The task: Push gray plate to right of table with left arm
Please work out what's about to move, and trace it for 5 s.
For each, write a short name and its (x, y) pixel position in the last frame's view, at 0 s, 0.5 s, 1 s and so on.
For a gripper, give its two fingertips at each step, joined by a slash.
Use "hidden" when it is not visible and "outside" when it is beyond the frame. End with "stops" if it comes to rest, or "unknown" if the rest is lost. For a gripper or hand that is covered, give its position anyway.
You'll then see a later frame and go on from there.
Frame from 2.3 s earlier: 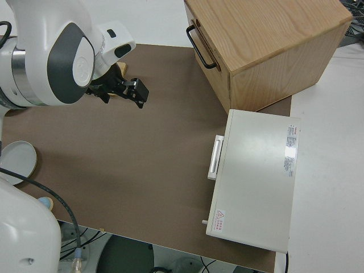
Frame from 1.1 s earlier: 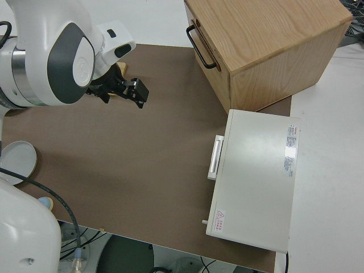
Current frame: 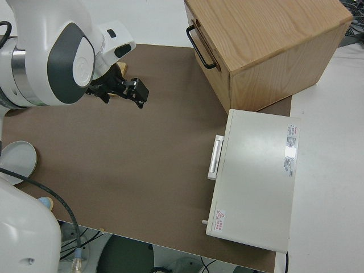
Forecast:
gray plate: (17, 163) (17, 163) (17, 163) (17, 163) (17, 163) (17, 163) (18, 163) (20, 163) (27, 164) (42, 165) (59, 168)
left black gripper: outside outside outside outside outside (6, 165)/(2, 170) (5, 165)/(3, 170) (5, 165)/(3, 169) (11, 167)/(9, 170) (25, 169)/(23, 172) (42, 173)/(40, 176)

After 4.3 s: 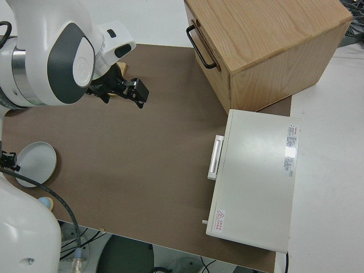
gray plate: (36, 164) (53, 167) (70, 170) (84, 169) (97, 167) (107, 163) (115, 160) stops
left black gripper: (20, 168)/(18, 171) (36, 172)/(34, 175) (53, 176)/(51, 179) (67, 177)/(65, 179) (80, 176)/(77, 178) (90, 173)/(88, 175) (96, 169)/(92, 173) (88, 165)/(77, 172) (81, 160)/(62, 171) outside outside

